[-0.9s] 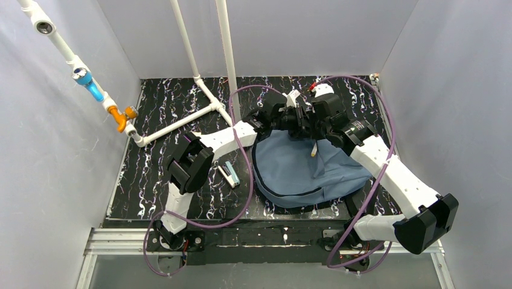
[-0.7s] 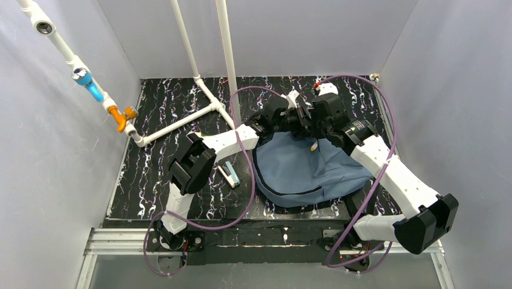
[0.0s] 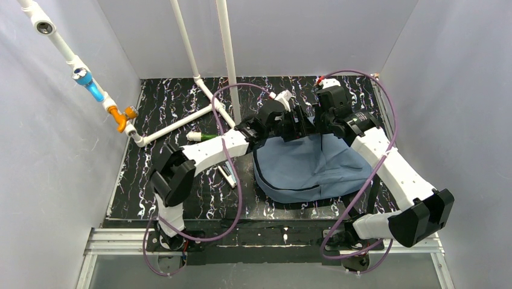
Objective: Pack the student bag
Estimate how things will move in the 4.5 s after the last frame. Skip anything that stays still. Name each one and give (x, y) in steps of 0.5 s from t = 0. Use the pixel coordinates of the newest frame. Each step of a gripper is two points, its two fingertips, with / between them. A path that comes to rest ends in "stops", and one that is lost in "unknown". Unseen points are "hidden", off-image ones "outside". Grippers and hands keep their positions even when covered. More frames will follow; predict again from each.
blue backpack: (310, 160) (310, 161) (310, 161) (307, 166) (306, 168) (302, 164) stops
robot's left gripper: (306, 133)/(316, 131) (261, 145)/(277, 148) (249, 170)/(263, 172) (307, 153)/(315, 156) (313, 151)/(315, 152) (301, 148)/(301, 148) (301, 148)/(301, 148) (292, 156)/(301, 156) (292, 159)/(301, 160) (286, 158)/(299, 159)
robot's right gripper: (322, 125)/(322, 125) (320, 128)/(320, 128) (316, 131)/(316, 131) (314, 137)/(314, 137) (317, 134)/(317, 134) (316, 135)/(316, 135) (315, 136)/(315, 136) (310, 142)/(324, 142) (299, 149)/(315, 150) (314, 147)/(314, 147)

